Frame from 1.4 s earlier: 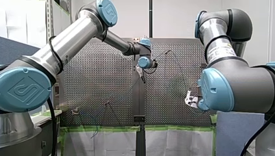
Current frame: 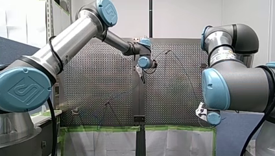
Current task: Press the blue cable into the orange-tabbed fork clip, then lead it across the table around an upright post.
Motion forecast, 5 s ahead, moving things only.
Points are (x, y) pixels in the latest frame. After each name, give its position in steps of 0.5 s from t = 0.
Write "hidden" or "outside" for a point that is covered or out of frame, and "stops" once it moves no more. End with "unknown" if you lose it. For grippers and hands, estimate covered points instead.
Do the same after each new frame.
robot's left gripper: (155, 64) (155, 65) (153, 67) (150, 68) (150, 66) (154, 63) (155, 56) (153, 47) (150, 38) (145, 30) (142, 32)

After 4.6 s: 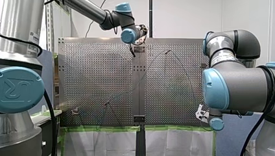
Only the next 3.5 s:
robot's left gripper: (144, 29) (141, 34) (138, 47) (130, 60) (123, 70) (120, 76) stops

